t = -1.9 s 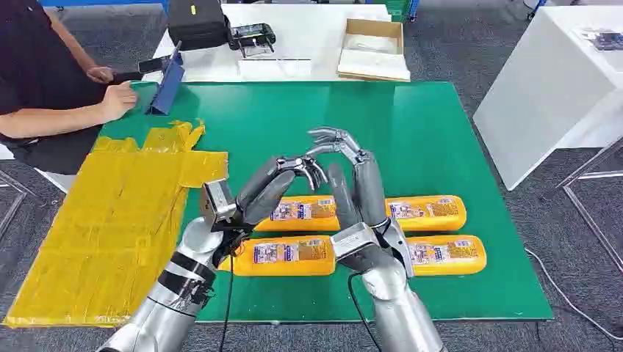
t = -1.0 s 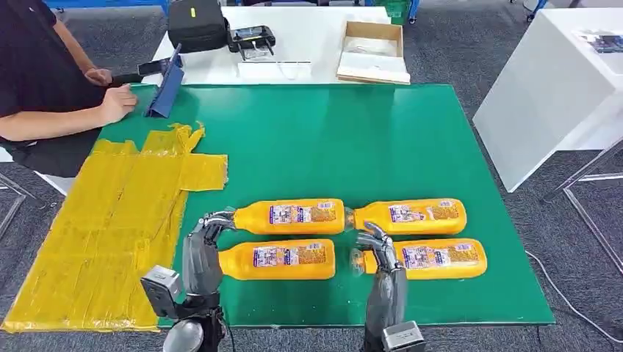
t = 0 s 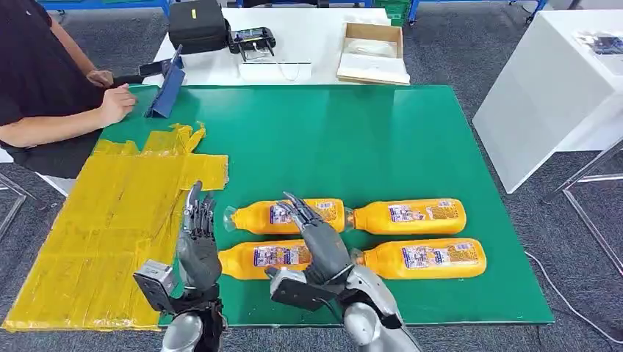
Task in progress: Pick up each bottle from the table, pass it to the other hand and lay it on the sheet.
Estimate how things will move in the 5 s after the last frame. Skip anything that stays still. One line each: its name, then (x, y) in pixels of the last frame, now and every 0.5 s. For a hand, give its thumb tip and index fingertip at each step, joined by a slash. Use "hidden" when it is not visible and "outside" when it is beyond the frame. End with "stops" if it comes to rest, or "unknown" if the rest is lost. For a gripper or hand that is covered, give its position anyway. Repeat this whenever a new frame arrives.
orange detergent bottle: (274, 260) (274, 260) (274, 260) (274, 260) (274, 260) (273, 257) (272, 259) (261, 249) (251, 239) (249, 249) (255, 257)
left robot hand: (185, 236)/(199, 183) (181, 236)/(193, 183) (176, 236)/(189, 184) (169, 239)/(182, 185) (165, 240)/(180, 185) (161, 243)/(176, 191) (153, 246)/(167, 194) (143, 248)/(144, 206) (133, 250)/(121, 217) (160, 245)/(137, 213) (190, 240)/(158, 208)
right robot hand: (272, 271)/(279, 203) (261, 270)/(255, 204) (256, 274)/(248, 218) (255, 281)/(252, 232) (268, 284)/(261, 244) (275, 279)/(260, 242) (282, 279)/(262, 243) (275, 274)/(262, 235) (268, 269)/(263, 226) (267, 280)/(261, 235) (270, 288)/(268, 239)

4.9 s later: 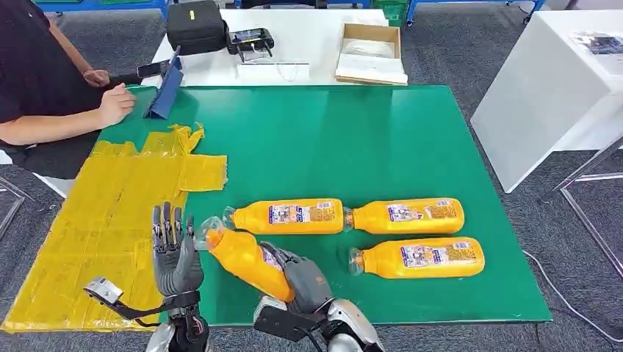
orange detergent bottle: (248, 262) (282, 240) (297, 222) (275, 214) (245, 225) (236, 235) (234, 238) (231, 237) (224, 230) (197, 198) (178, 180)
left robot hand: (189, 239)/(157, 207) (195, 244)/(163, 210) (195, 246)/(163, 208) (210, 249)/(180, 203) (218, 252)/(187, 208) (233, 258)/(196, 204) (231, 259)/(198, 204) (230, 252)/(200, 204) (230, 242)/(202, 197) (226, 218)/(208, 167) (213, 198)/(225, 158)
right robot hand: (268, 292)/(260, 245) (277, 275)/(303, 216) (294, 257)/(318, 198) (282, 248)/(291, 192) (261, 256)/(259, 201) (255, 266)/(249, 212) (251, 271)/(246, 219) (248, 270)/(244, 216) (256, 266)/(254, 208) (298, 247)/(301, 179) (301, 232)/(302, 163)

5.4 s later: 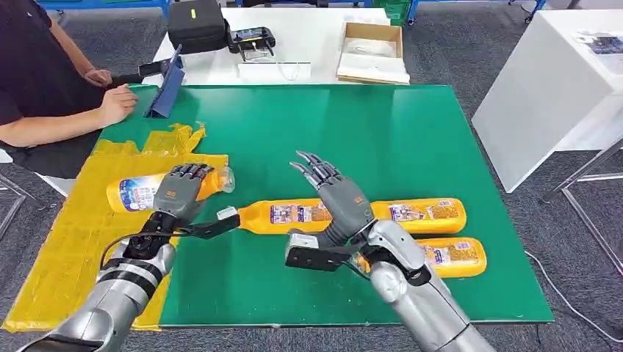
orange detergent bottle: (167, 190) (174, 193) (178, 192) (178, 192) (178, 192) (132, 194) (69, 194) (70, 168) (135, 98) (194, 56) (226, 54)
orange detergent bottle: (287, 217) (287, 217) (290, 217) (295, 216) (301, 215) (305, 230) (305, 212) (301, 181) (301, 163) (285, 159) (265, 164)
orange detergent bottle: (408, 216) (408, 216) (412, 216) (417, 216) (422, 217) (427, 217) (431, 217) stops
left robot hand: (201, 199)/(212, 167) (204, 205)/(223, 174) (213, 201)/(231, 165) (209, 187)/(227, 145) (194, 171)/(218, 123) (183, 165)/(214, 117) (174, 160)/(212, 113) (171, 159)/(205, 109) (190, 166)/(205, 110) (218, 180)/(208, 121) (247, 200)/(217, 139)
right robot hand: (291, 232)/(290, 163) (298, 221)/(296, 164) (296, 223)/(291, 179) (297, 230)/(290, 193) (303, 234)/(293, 201) (317, 242)/(314, 208) (320, 229)/(321, 198) (314, 207)/(327, 173) (307, 199)/(328, 155) (288, 198)/(313, 148) (269, 202)/(294, 151)
human hand on the left: (127, 87)/(137, 96) (127, 87)/(137, 96) (120, 85)/(131, 94) (148, 115)/(158, 127) (202, 167)/(209, 186) (169, 179)/(172, 199) (101, 176)/(95, 196) (85, 144)/(76, 163) (131, 70)/(136, 84) (186, 26)/(197, 37) (218, 28)/(227, 39)

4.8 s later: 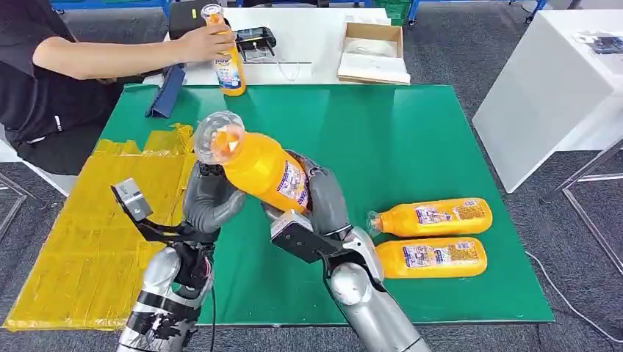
orange detergent bottle: (260, 168) (273, 159) (239, 178) (216, 190) (215, 191) (221, 191) (228, 191) (202, 212) (180, 217) stops
left robot hand: (240, 194)/(213, 137) (257, 209)/(224, 142) (256, 213)/(228, 130) (255, 215)/(230, 130) (254, 213)/(233, 158) (256, 212)/(240, 158) (234, 215)/(240, 159) (214, 228)/(225, 187) (202, 230)/(209, 193) (194, 231)/(199, 189) (184, 236)/(192, 192)
right robot hand: (265, 204)/(288, 153) (275, 199)/(302, 148) (263, 221)/(269, 162) (255, 234)/(248, 171) (253, 234)/(249, 172) (257, 231)/(254, 162) (279, 219)/(290, 153) (331, 249)/(336, 181) (374, 297)/(368, 228) (396, 306)/(386, 239) (411, 286)/(403, 221)
human hand on the left: (226, 27)/(235, 38) (205, 28)/(216, 41) (132, 95)/(140, 106) (89, 136)/(94, 145) (92, 133)/(96, 142) stops

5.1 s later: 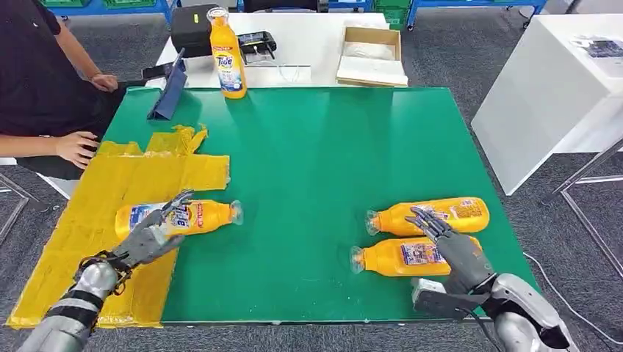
orange detergent bottle: (227, 53) (227, 53) (227, 53) (227, 53) (227, 53) (227, 53) (220, 57) (210, 64) (213, 62) (217, 56) (220, 50)
orange detergent bottle: (176, 218) (177, 224) (178, 214) (134, 205) (87, 196) (43, 176) (76, 128) (164, 85) (204, 75) (207, 69) (210, 63)
orange detergent bottle: (422, 259) (422, 259) (422, 259) (422, 259) (422, 259) (422, 264) (415, 259) (401, 246) (393, 243) (371, 240) (349, 236)
orange detergent bottle: (433, 217) (433, 217) (433, 217) (433, 217) (433, 217) (433, 217) (424, 215) (410, 212) (412, 210) (418, 206) (424, 202)
left robot hand: (182, 237)/(191, 193) (149, 223)/(181, 176) (115, 213)/(168, 168) (118, 206)/(172, 162) (121, 199)/(174, 157) (121, 194)/(177, 153) (126, 173)/(184, 133) (129, 143)/(191, 103) (136, 140)/(199, 101) (160, 150)/(220, 115) (184, 160)/(240, 129)
right robot hand: (414, 282)/(406, 218) (428, 274)/(417, 217) (449, 285)/(437, 232) (439, 278)/(432, 228) (432, 274)/(427, 226) (439, 281)/(430, 241) (430, 276)/(423, 240) (409, 265)/(409, 231) (400, 265)/(403, 230) (378, 269)/(385, 230) (355, 273)/(367, 230)
human hand on the left: (94, 136)/(98, 145) (105, 120)/(112, 124) (216, 187)/(222, 206) (172, 186)/(170, 201) (125, 184)/(116, 196) (57, 152)/(55, 170) (63, 95)/(72, 110) (156, 58)/(167, 69) (176, 53)/(192, 59) (114, 51)/(145, 49) (53, 50)/(97, 40)
human hand on the right: (117, 78)/(113, 88) (118, 75)/(114, 85) (116, 73)/(112, 85) (115, 73)/(111, 84) (115, 73)/(111, 84) (116, 74)/(112, 83) (118, 73)/(114, 83) outside outside outside (97, 73)/(93, 82)

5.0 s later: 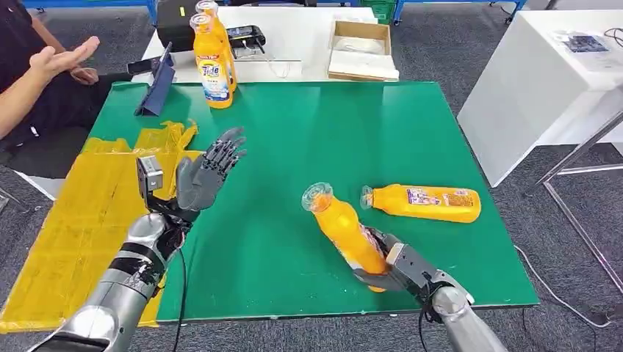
orange detergent bottle: (349, 236) (329, 181) (308, 164) (302, 163) (283, 176) (265, 190) (278, 197) (286, 202) (277, 194) (276, 185) (277, 183)
left robot hand: (184, 160)/(240, 129) (222, 181)/(249, 134) (268, 201)/(257, 131) (273, 203)/(253, 134) (270, 214)/(246, 149) (267, 226)/(239, 163) (265, 224)/(246, 152) (264, 223)/(253, 144) (271, 229)/(261, 149) (278, 235)/(267, 156) (279, 235)/(267, 158)
right robot hand: (355, 273)/(367, 230) (327, 224)/(354, 180) (309, 211)/(336, 163) (305, 212)/(330, 161) (283, 226)/(311, 178) (262, 239)/(291, 195) (285, 238)/(298, 190) (302, 237)/(302, 185) (296, 230)/(295, 176) (291, 220)/(294, 166) (290, 219)/(295, 165)
human hand on the left: (53, 50)/(97, 40) (54, 48)/(77, 46) (100, 123)/(105, 131) outside outside outside outside outside outside outside outside

